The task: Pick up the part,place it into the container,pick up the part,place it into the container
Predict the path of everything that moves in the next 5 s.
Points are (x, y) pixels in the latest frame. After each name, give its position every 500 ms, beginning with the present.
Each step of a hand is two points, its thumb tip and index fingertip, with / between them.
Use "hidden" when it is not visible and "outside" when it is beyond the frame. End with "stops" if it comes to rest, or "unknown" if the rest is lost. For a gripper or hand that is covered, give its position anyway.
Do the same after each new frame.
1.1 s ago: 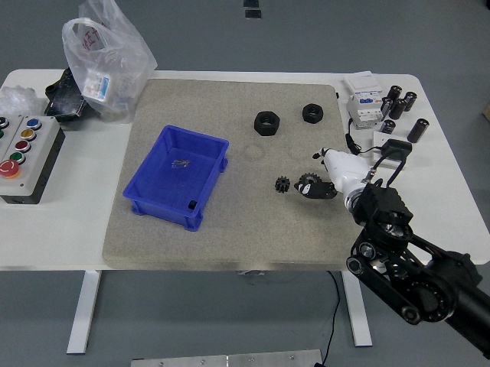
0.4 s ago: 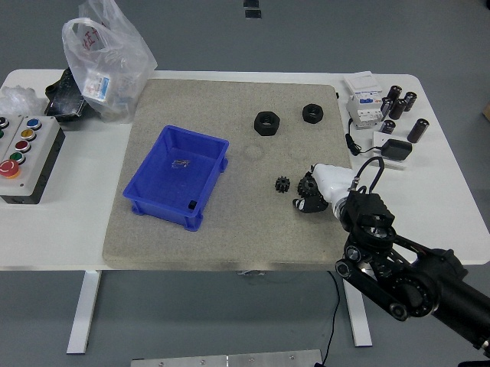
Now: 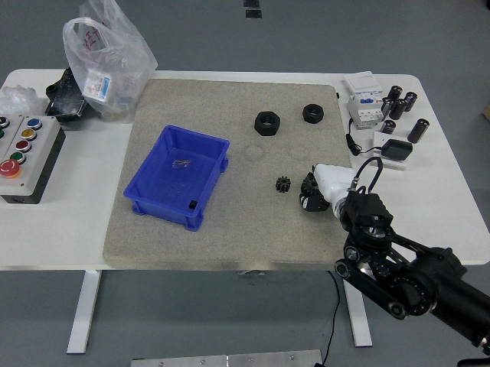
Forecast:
large black gear: (312, 187) (275, 163) (193, 156) (197, 177) (223, 164) (223, 160) (223, 160) (223, 160) (223, 160) (223, 160) hidden
small black gear: (283, 184) hidden (283, 184) hidden hidden (283, 184) (283, 184) (283, 182) (266, 169) (223, 159) (202, 178)
blue plastic bin: (177, 177) (177, 177) (177, 177) (177, 177) (195, 178) stops
white and black robot hand: (302, 196)/(309, 177) (267, 173)/(270, 150) (191, 171)/(186, 141) (182, 171)/(177, 127) (211, 153)/(227, 94) (261, 173)/(283, 126) (267, 195)/(285, 155) (276, 193)/(282, 167) (265, 177)/(262, 158) (223, 167)/(217, 139) (210, 163)/(211, 125)

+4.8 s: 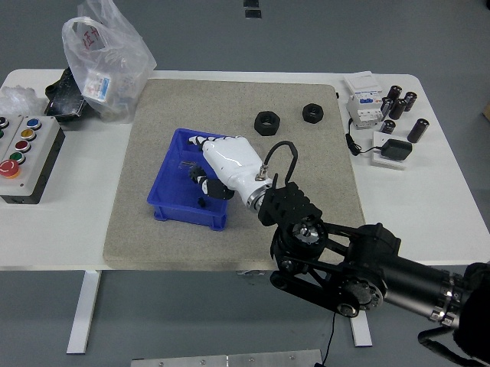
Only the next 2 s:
small black gear: (196, 173) (210, 185) (216, 190) stops
white and black robot hand: (196, 177)/(190, 140) (232, 142)/(242, 104) (289, 115)/(292, 99) (410, 127)/(409, 93) (457, 122)/(453, 89)

